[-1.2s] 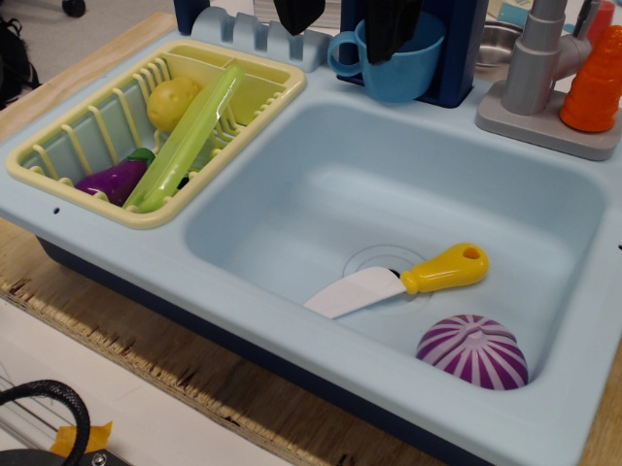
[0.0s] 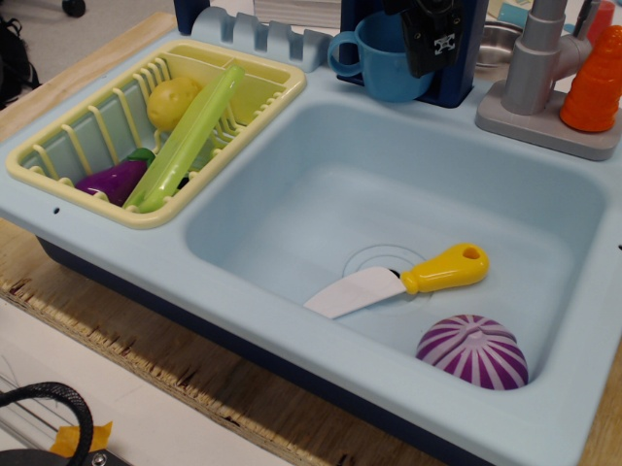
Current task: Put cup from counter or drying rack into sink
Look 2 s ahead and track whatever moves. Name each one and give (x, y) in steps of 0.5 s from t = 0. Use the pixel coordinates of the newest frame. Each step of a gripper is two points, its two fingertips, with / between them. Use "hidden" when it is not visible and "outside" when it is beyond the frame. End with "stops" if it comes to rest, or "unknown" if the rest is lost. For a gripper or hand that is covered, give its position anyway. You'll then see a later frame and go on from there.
blue cup: (394, 55) (394, 55) (379, 51) (341, 58) (310, 107)
black robot gripper: (392, 14)/(416, 76) (384, 32)/(407, 92) (374, 55)/(390, 101) (356, 86)/(363, 103) (330, 134)/(339, 151)

